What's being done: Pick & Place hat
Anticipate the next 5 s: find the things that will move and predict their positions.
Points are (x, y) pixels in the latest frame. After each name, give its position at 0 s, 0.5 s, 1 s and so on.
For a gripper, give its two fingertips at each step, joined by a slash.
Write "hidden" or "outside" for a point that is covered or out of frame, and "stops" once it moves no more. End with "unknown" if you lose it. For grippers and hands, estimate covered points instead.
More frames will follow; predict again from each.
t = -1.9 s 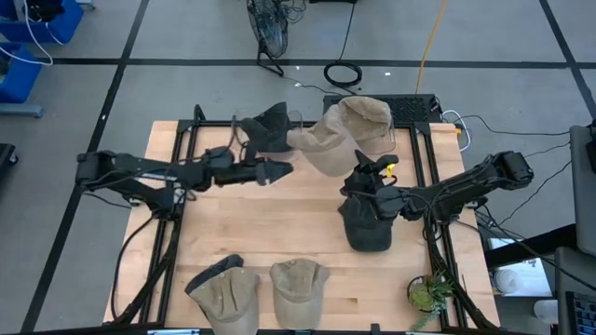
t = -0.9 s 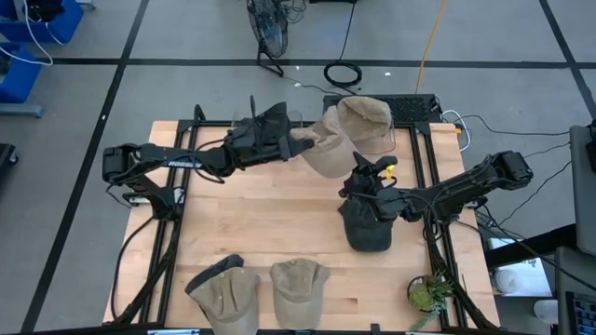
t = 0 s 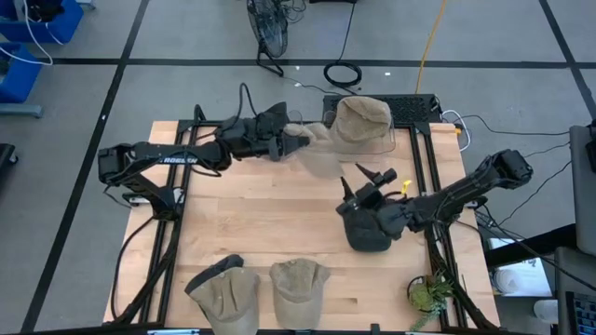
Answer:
beige cap: (314, 150) (303, 158) (295, 182) (296, 162) (298, 159) (298, 163) (299, 164) (299, 167) (302, 164) (309, 154) (329, 143)
robot's left gripper: (309, 138)/(309, 138) (298, 154)/(298, 154) (291, 176)/(290, 176) (294, 161)/(294, 161) (297, 156)/(297, 156) (296, 157)/(296, 157) (292, 157)/(292, 158) (291, 161)/(291, 161) (291, 154)/(292, 163) (284, 142)/(286, 153) (272, 141)/(276, 153)
robot's right gripper: (342, 174)/(356, 164) (339, 204)/(345, 199) (337, 190)/(340, 187) (322, 181)/(324, 170) (309, 174)/(304, 162) (315, 174)/(303, 163) (318, 175)/(305, 165) (306, 170)/(303, 168) (306, 173)/(305, 172) (318, 165)/(318, 164) (331, 153)/(331, 151)

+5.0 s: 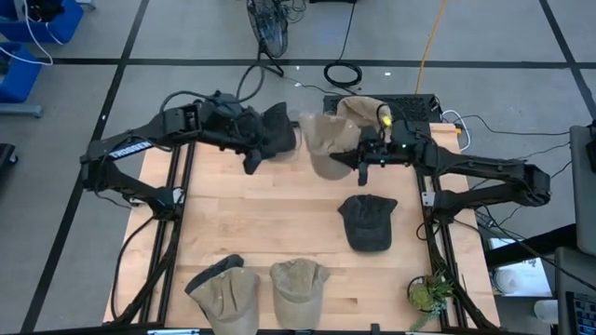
beige cap: (329, 143) (358, 133) (356, 119) (355, 120) (352, 127) (354, 127) (355, 127) stops
robot's left gripper: (272, 141)/(276, 153) (249, 154)/(253, 163) (253, 162)/(257, 171) (252, 160)/(257, 168) (252, 160)/(257, 168) (253, 162)/(257, 171) (253, 162)/(257, 171) (253, 161)/(257, 171) (254, 167)/(258, 179) (250, 179)/(254, 191) (247, 191)/(251, 203)
robot's right gripper: (331, 153)/(331, 151) (358, 140)/(358, 139) (354, 122)/(355, 121) (343, 131)/(344, 130) (341, 136)/(342, 134) (341, 132)/(348, 125) (355, 137)/(364, 130) (367, 130)/(377, 122) (346, 153)/(347, 151) (331, 189)/(332, 189) (350, 218)/(350, 218)

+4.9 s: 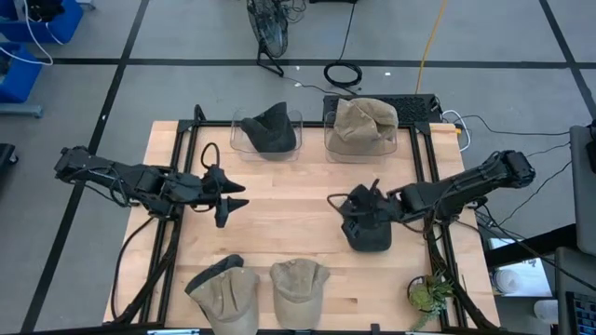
beige cap: (228, 301) (228, 301) (228, 301) (229, 301) (233, 301) (242, 301) (255, 285) (275, 246) (294, 208) (294, 188) (296, 187)
dark grey cap: (220, 287) (220, 287) (220, 287) (220, 287) (224, 286) (235, 285) (245, 277) (255, 258) (265, 240) stops
beige cap: (299, 293) (299, 293) (299, 293) (299, 293) (299, 293) (300, 293) (305, 292) (314, 289) (324, 285) stops
robot's left gripper: (247, 190)/(250, 202) (254, 206)/(259, 218) (223, 234)/(235, 239) (186, 281)/(200, 286) (194, 302)/(204, 310) (210, 293)/(217, 301) (244, 260)/(244, 260) (269, 222)/(269, 222) (290, 196)/(290, 196) (295, 182)/(295, 182) (297, 174)/(297, 174)
robot's right gripper: (344, 215)/(344, 215) (358, 229)/(358, 229) (356, 235)/(356, 235) (355, 234)/(355, 234) (352, 231)/(352, 231) (349, 224)/(349, 224) (349, 225)/(349, 225) (349, 223)/(349, 223) (341, 208)/(342, 201) (326, 213)/(327, 206) (315, 224)/(314, 220)

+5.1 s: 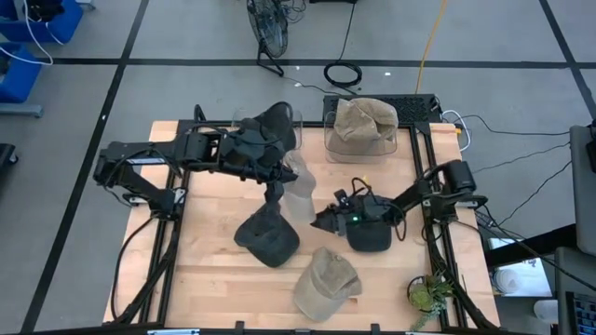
beige cap: (296, 187) (293, 192) (289, 205) (296, 190) (284, 191) (272, 191) (270, 194) (285, 200) (296, 205) stops
robot's left gripper: (298, 175)/(298, 175) (289, 192)/(289, 192) (277, 200)/(277, 201) (292, 198)/(292, 198) (266, 203)/(266, 204) (243, 201)/(243, 201) (246, 200)/(246, 203) (268, 202)/(267, 214) (274, 194)/(268, 213) stops
robot's right gripper: (309, 222)/(308, 218) (310, 208)/(308, 204) (311, 228)/(310, 224) (322, 244)/(323, 241) (322, 225)/(322, 224) (318, 206)/(318, 206) (317, 194)/(317, 194) (318, 192)/(318, 191) (317, 187)/(319, 181) (313, 193)/(309, 178) (311, 202)/(304, 188)

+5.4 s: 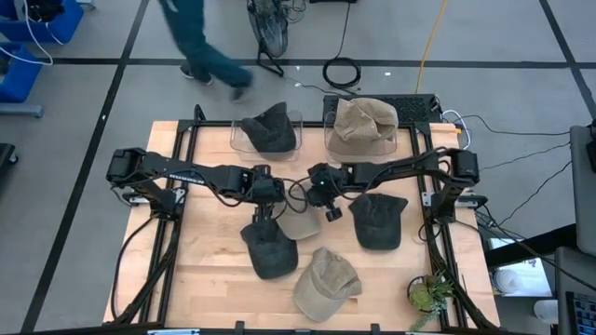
beige cap: (296, 210) (302, 195) (326, 140) (356, 114) (358, 127) (357, 130) (357, 130) (357, 130) (356, 129) (354, 126) (352, 124)
dark grey cap: (270, 248) (277, 239) stops
robot's left gripper: (273, 188)/(273, 205) (265, 172)/(270, 185) (251, 160)/(258, 171) stops
robot's right gripper: (310, 201)/(310, 200) (316, 185)/(316, 185) (339, 137)/(339, 137) (363, 117)/(363, 117) (363, 132)/(363, 132) (361, 136)/(364, 134) (359, 135)/(367, 129) (346, 159)/(346, 159) (346, 159)/(346, 159) (345, 150)/(345, 150) (344, 149)/(344, 149)

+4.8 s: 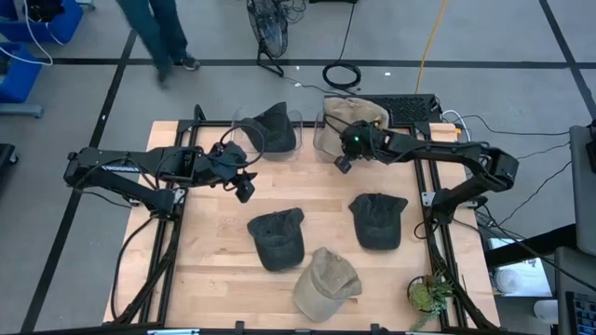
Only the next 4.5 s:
dark grey cap: (277, 238) (277, 238) (277, 238) (277, 238) (277, 238) (277, 238) (279, 240) (284, 242) (289, 245) (305, 243)
beige cap: (326, 285) (326, 285) (326, 285) (326, 285) (326, 285) (326, 285) (327, 285) (329, 286) (331, 287) (338, 291)
robot's left gripper: (251, 164)/(258, 173) (251, 164)/(258, 173) (251, 164)/(258, 174) (251, 164)/(258, 173) (246, 185)/(254, 192) (239, 216)/(245, 221) (240, 219)/(245, 225) (250, 229)/(253, 234) (262, 232)/(266, 236) (286, 233)/(286, 234)
robot's right gripper: (344, 145)/(344, 145) (342, 153)/(342, 153) (343, 154)/(343, 154) (344, 166)/(344, 166) (335, 181)/(335, 181) stops

